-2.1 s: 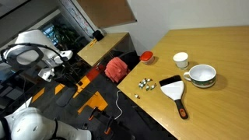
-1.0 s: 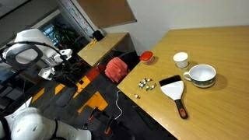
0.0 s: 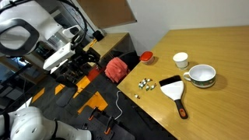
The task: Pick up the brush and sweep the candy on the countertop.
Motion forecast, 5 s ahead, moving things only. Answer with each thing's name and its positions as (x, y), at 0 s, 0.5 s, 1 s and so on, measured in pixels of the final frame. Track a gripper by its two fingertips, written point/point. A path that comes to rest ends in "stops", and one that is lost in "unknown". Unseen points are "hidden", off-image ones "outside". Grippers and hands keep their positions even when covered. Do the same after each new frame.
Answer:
gripper: (102, 66)/(89, 74) (102, 67)/(89, 74) (108, 68)/(95, 74) (130, 68)/(114, 75) (146, 75)/(129, 82) (154, 80)/(136, 86) (157, 76)/(140, 82) (166, 80)/(149, 86) (180, 89)/(161, 94) (185, 95)/(167, 99) (184, 94)/(166, 98)

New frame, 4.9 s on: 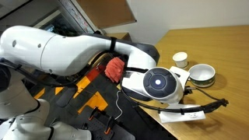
white brush with black bristles and handle: hidden hidden (174, 93) (174, 93) (174, 93) (174, 93) (174, 93) (170, 89) hidden hidden (142, 71)
gripper: (184, 94)/(166, 98) (185, 97)/(168, 102) (187, 102)/(171, 107) (190, 104)/(174, 108) (190, 106)/(174, 110) (186, 107)/(177, 110) (185, 107)/(178, 109) (182, 101)/(175, 103) (173, 92)/(167, 94) (162, 83)/(157, 86) (152, 77)/(147, 80)

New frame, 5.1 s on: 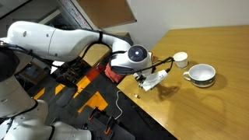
white brush with black bristles and handle: (142, 71) (141, 74) (139, 77) (144, 82) hidden hidden hidden hidden hidden hidden (160, 75)
pile of green and white wrapped candies: (147, 84) (147, 84) (147, 84) hidden hidden hidden hidden hidden (162, 96) stops
gripper: (149, 76)/(145, 79) (145, 79)/(141, 82) (149, 85)/(145, 88) (155, 89)/(151, 93) (161, 94)/(156, 98) (168, 101)/(162, 105) (175, 108)/(169, 111) (172, 99)/(166, 102) (166, 87)/(161, 90) (163, 77)/(158, 80) (169, 78)/(164, 81)

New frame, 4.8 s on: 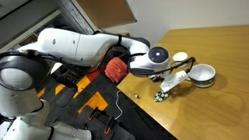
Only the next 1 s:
white brush with black bristles and handle: (157, 73) (165, 78) (167, 81)
gripper: (165, 77)/(161, 80) (174, 81)/(170, 84) (177, 83)/(169, 89)

